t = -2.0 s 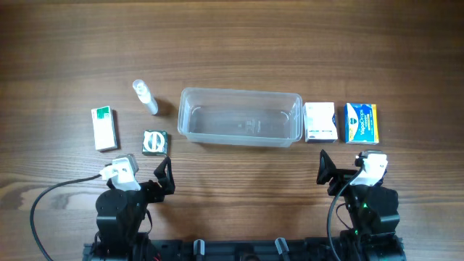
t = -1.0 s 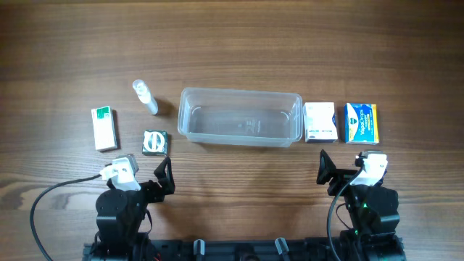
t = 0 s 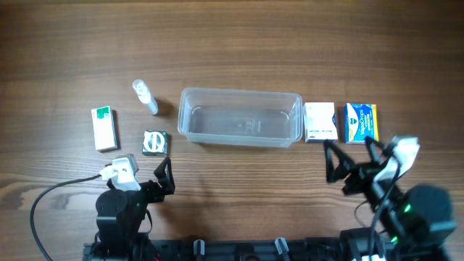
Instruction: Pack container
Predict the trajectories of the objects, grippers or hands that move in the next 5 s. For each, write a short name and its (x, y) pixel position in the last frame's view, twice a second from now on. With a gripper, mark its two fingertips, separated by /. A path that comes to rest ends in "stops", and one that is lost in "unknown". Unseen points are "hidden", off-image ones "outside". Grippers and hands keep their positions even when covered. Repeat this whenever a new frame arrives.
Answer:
white medicine box: (320, 122) (320, 122) (320, 122) (320, 122) (323, 120) (315, 109) (293, 100) (288, 109) (283, 119) (281, 123) (281, 123)
robot's right gripper: (328, 139)/(365, 136) (318, 93)/(358, 99) (312, 109)/(347, 116) (306, 117)/(339, 122) (310, 127)/(333, 131) (315, 100)/(340, 104) (270, 112)/(294, 115) (268, 125)/(293, 128) (265, 125)/(296, 127) (307, 91)/(348, 98) (369, 101)/(409, 111)

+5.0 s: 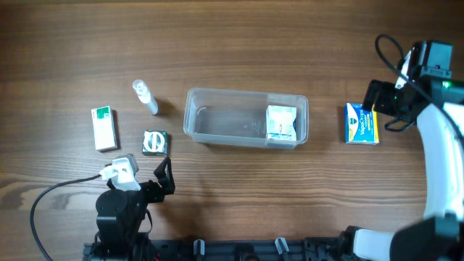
blue and yellow VapoDrops box: (361, 123) (361, 123) (363, 124) (359, 125) (322, 104) (267, 108) (253, 124) stops
robot's left gripper: (135, 164)/(168, 159) (135, 164)/(168, 159) (135, 164)/(168, 159) (135, 164)/(168, 159) (135, 164)/(168, 159) (135, 164)/(168, 159) (135, 164)/(168, 159) (135, 164)/(168, 159) (135, 164)/(168, 159) (135, 163)/(168, 159) (125, 160)/(160, 154)
robot's right gripper: (369, 101)/(409, 111) (351, 120)/(386, 126) (347, 126)/(381, 129) (348, 130)/(370, 136) (310, 103)/(335, 102) (247, 110)/(270, 110) (242, 128)/(265, 129) (240, 122)/(270, 123) (301, 80)/(341, 89) (369, 89)/(410, 109) (358, 86)/(399, 105)

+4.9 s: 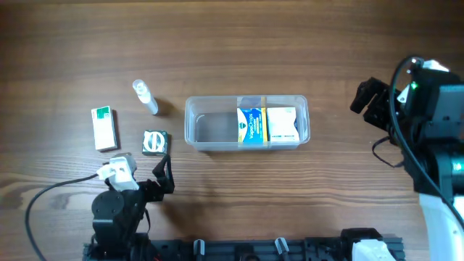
long white and green box: (104, 129) (104, 129) (104, 129) (104, 129) (104, 129) (103, 130) (102, 131) (95, 126) (116, 100) (186, 94) hidden
robot's left gripper: (134, 160)/(167, 156) (92, 131)/(133, 116) (79, 146)/(111, 119) (77, 137)/(102, 118) (76, 128)/(108, 111) (85, 130)/(113, 117) (96, 133)/(113, 125) (95, 132)/(106, 127) (102, 97)/(117, 92) (193, 90)/(208, 98) (224, 104)/(232, 116)
robot's right gripper: (361, 87)/(402, 106) (345, 88)/(383, 105) (340, 90)/(378, 106) stops

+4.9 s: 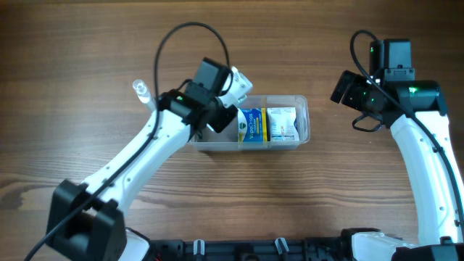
robot's left gripper: (222, 101)/(232, 112) (222, 114)/(227, 130) (223, 115)/(227, 126) (216, 113)/(242, 136) (225, 129)/(225, 129) (213, 123)/(222, 125) (140, 137)/(174, 131) (132, 143)/(166, 130) (148, 143)/(173, 142) (148, 145)/(171, 145) (142, 142)/(170, 142)

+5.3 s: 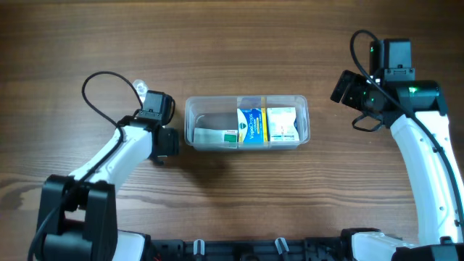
small dark green box with white ring: (155, 143) (162, 144) (196, 128) (229, 113) (252, 108) (257, 117) (253, 118) (252, 116) (252, 114) (256, 115) (256, 115)
robot's left gripper: (143, 146)/(169, 146) (153, 145)/(172, 145) (152, 136)/(172, 134) (195, 104)/(215, 107) (252, 109)/(269, 114) (249, 113)/(266, 117) (244, 114)/(262, 119) (242, 113)/(261, 118) (240, 110)/(260, 114) (238, 106)/(266, 111) (219, 91)/(251, 94)

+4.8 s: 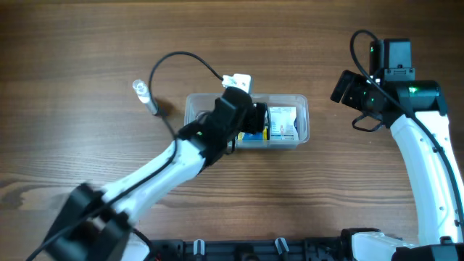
small white spray bottle: (146, 97) hidden (146, 97) (146, 97) (146, 97) (146, 97) (146, 97) (146, 99) (151, 90) (202, 95) (221, 105)
robot's left gripper: (239, 100)/(266, 104) (136, 92)/(170, 82) (119, 93)/(148, 81) (130, 92)/(156, 88) (124, 87)/(155, 84) (123, 79)/(154, 77) (131, 86)/(156, 84) (139, 88)/(149, 87) (140, 85)/(148, 85) (197, 80)/(205, 83) (217, 96)/(225, 99)

